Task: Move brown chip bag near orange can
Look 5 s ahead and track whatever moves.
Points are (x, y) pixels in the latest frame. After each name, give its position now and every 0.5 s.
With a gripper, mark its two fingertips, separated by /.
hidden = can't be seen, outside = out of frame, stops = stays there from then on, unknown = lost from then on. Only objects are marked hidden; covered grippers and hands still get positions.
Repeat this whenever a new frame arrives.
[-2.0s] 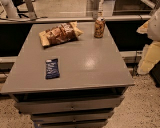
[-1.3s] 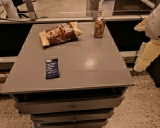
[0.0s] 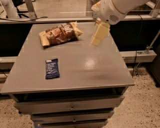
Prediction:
robot gripper: (92, 46)/(92, 8) (83, 42)/(86, 7) (73, 38)/(80, 6) (65, 35)/(74, 5) (60, 34)/(68, 7) (53, 36)/(61, 11) (51, 34)/(54, 19) (50, 31)/(52, 22) (50, 27)/(50, 24) (52, 30)/(51, 27) (55, 34)/(56, 29)

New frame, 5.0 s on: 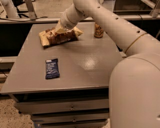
brown chip bag: (60, 34) (60, 34) (60, 34) (60, 34) (60, 34) (60, 34) (60, 33) (62, 34) (66, 35) (73, 39) (77, 42)
robot gripper: (55, 34)/(56, 29) (58, 40)/(59, 20) (59, 41)/(62, 13) (56, 41)/(58, 13) (52, 40)/(53, 18) (51, 36)/(51, 25) (52, 33)/(51, 29) (53, 33)/(53, 29) (58, 31)/(57, 26) (65, 34)/(65, 29) (70, 39)/(69, 34)

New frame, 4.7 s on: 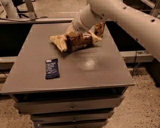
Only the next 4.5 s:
brown chip bag: (76, 40) (78, 43) (80, 44) (81, 43) (83, 41) stops
robot gripper: (68, 36)/(67, 32) (71, 40)/(71, 36) (74, 43)/(74, 38) (76, 43)/(76, 39) (78, 42)/(77, 37) (77, 42)/(78, 33) (76, 41)/(80, 29) (80, 48)/(90, 20) (89, 52)/(104, 23) (101, 56)/(119, 28)

